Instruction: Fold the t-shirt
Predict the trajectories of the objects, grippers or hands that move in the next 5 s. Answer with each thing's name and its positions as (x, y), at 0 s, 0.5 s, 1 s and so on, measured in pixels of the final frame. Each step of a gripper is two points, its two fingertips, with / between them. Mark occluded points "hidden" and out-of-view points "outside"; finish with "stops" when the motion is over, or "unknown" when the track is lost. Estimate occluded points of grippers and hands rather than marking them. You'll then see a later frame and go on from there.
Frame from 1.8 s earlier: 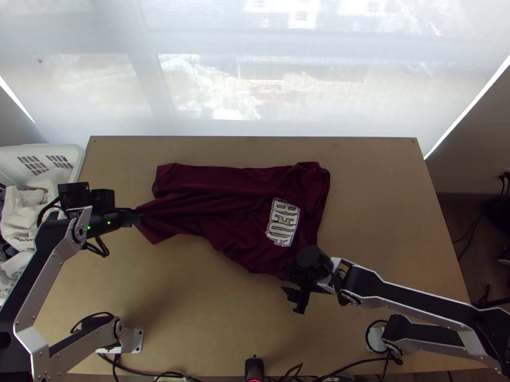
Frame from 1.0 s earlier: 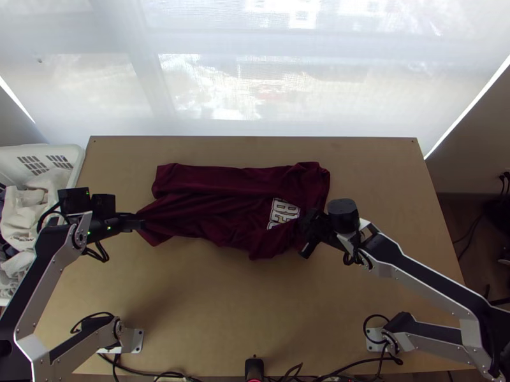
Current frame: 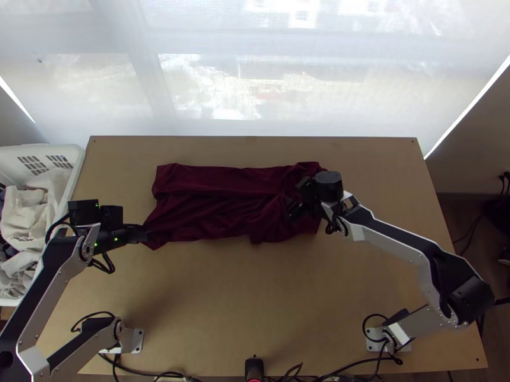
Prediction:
robot's left gripper: (146, 229)/(146, 229) (148, 231)/(148, 231) (148, 231)/(148, 231) (149, 229)/(149, 229) (148, 230)/(148, 230) (147, 228)/(147, 228) (145, 230)/(145, 230) (141, 241)/(141, 241) (144, 236)/(144, 236) (155, 199)/(155, 199) (149, 187)/(161, 188)
robot's right gripper: (282, 195)/(298, 180) (289, 230)/(306, 210) (283, 246)/(298, 225) (278, 245)/(291, 225) (276, 239)/(283, 228) (286, 234)/(286, 234) (306, 240)/(306, 240) (321, 253)/(321, 253) (330, 263)/(330, 263) (331, 271)/(331, 271) (332, 271)/(333, 271)

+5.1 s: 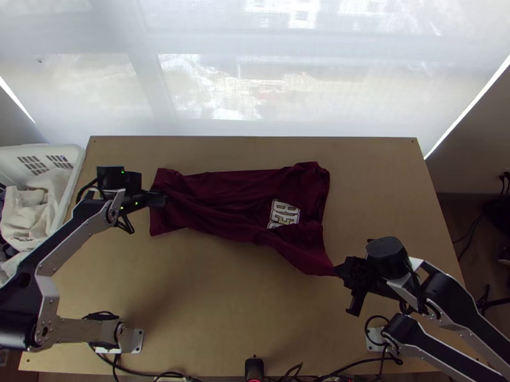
robot's left gripper: (149, 193)/(163, 195) (147, 237)/(162, 240) (146, 231)/(161, 234) (150, 234)/(162, 236) (156, 233)/(156, 233) (144, 234)/(144, 234) (127, 238)/(127, 238) (116, 242)/(116, 242) (122, 237)/(122, 237) (126, 217)/(126, 217) (124, 196)/(124, 196)
robot's right gripper: (332, 270)/(332, 270) (331, 268)/(331, 268) (332, 269)/(332, 269) (332, 267)/(332, 267) (333, 266)/(333, 266) (332, 261)/(333, 261) (335, 251)/(335, 251) (344, 252)/(344, 252) (339, 246)/(339, 246) (330, 216)/(330, 216) (331, 186)/(331, 186)

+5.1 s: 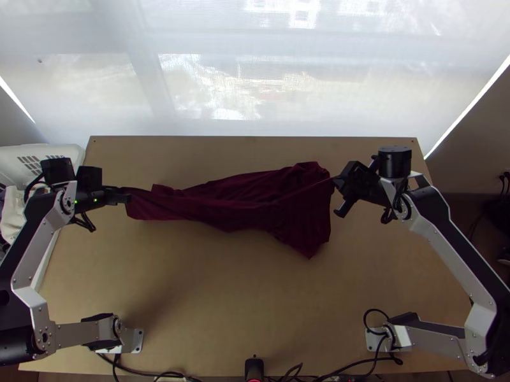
maroon t-shirt: (249, 204) (249, 200) (251, 194) (252, 195) (254, 197) (254, 197) (254, 197) (255, 197) (256, 196) (257, 194) (265, 192)
robot's left gripper: (124, 192)/(124, 192) (126, 179)/(126, 179) (125, 181)/(125, 181) (133, 182)/(133, 182) (133, 189)/(148, 190) (137, 197)/(157, 198) (150, 203)/(169, 204) (156, 204)/(169, 205) (163, 195)/(163, 195) (170, 173)/(171, 173) (195, 156)/(196, 156)
robot's right gripper: (330, 180)/(330, 180) (322, 154)/(322, 153) (321, 139)/(321, 139) (321, 144)/(322, 144) (314, 159)/(331, 144) (292, 172)/(311, 151) (274, 199)/(290, 176) (271, 209)/(285, 187) (271, 216)/(284, 194) (273, 222)/(286, 202) (283, 210)/(300, 189)

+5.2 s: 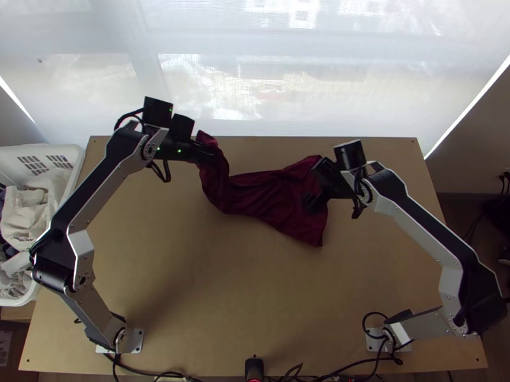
maroon t-shirt: (269, 192) (281, 195) (287, 198) stops
robot's left gripper: (212, 153)/(212, 153) (266, 161)/(267, 161) (303, 181)/(303, 182) (283, 181)/(301, 196) (233, 195)/(251, 208) (230, 199)/(248, 211) (228, 195)/(246, 206) (235, 175)/(253, 187) (243, 184)/(260, 196) (231, 186)/(248, 198) (227, 174)/(245, 186)
robot's right gripper: (297, 198)/(316, 177) (329, 202)/(353, 181) (338, 211)/(363, 190) (341, 216)/(366, 195) (313, 205)/(335, 181) (268, 207)/(282, 184) (309, 196)/(326, 179) (313, 187)/(333, 170) (287, 196)/(305, 179) (296, 210)/(313, 195) (297, 191)/(316, 173)

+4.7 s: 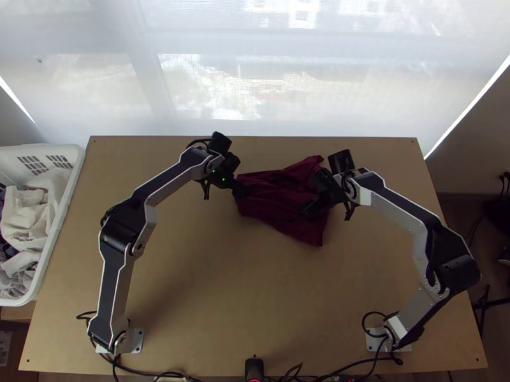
maroon t-shirt: (288, 199) (288, 199) (288, 199) (291, 199) (309, 196) (315, 196) (304, 200) (294, 203) stops
robot's left gripper: (228, 185)/(245, 196) (223, 165)/(242, 178) (172, 161)/(196, 171) (139, 176)/(165, 184) (129, 180)/(156, 186) (128, 181)/(155, 187) (126, 185)/(152, 191) (124, 187)/(151, 193) (123, 192)/(150, 198) stops
robot's right gripper: (298, 207)/(316, 192) (290, 189)/(308, 170) (263, 199)/(279, 177) (268, 200)/(283, 182) (304, 190)/(322, 176) (310, 189)/(329, 175) (273, 212)/(289, 193) (267, 222)/(282, 201) (293, 199)/(312, 180) (281, 212)/(296, 190) (280, 208)/(286, 199)

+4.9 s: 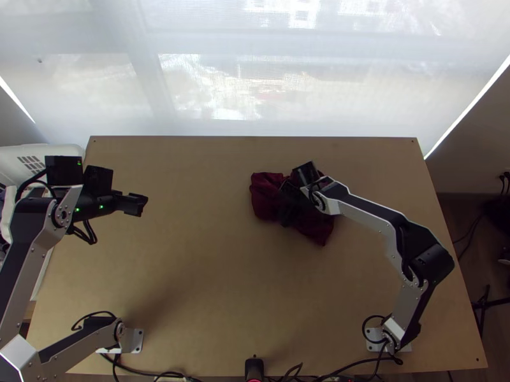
maroon t-shirt: (294, 203) (306, 197) (343, 181) (394, 173) (412, 175) stops
robot's left gripper: (122, 195)/(149, 201) (120, 193)/(148, 199) (121, 190)/(148, 196) (121, 190)/(148, 196) (120, 191)/(148, 198) (117, 202)/(145, 209) (103, 214)/(134, 217) (97, 227)/(129, 230) (95, 241)/(126, 240) (96, 246)/(127, 244) (96, 246)/(127, 244)
robot's right gripper: (277, 213)/(287, 197) (296, 197)/(298, 194) (336, 185)/(339, 183) (390, 176)/(394, 175) (402, 175)/(415, 174) (386, 155)/(411, 153) (353, 171)/(385, 161) (353, 216)/(389, 206) (347, 239)/(379, 228) (345, 244)/(376, 234) (345, 244)/(375, 235)

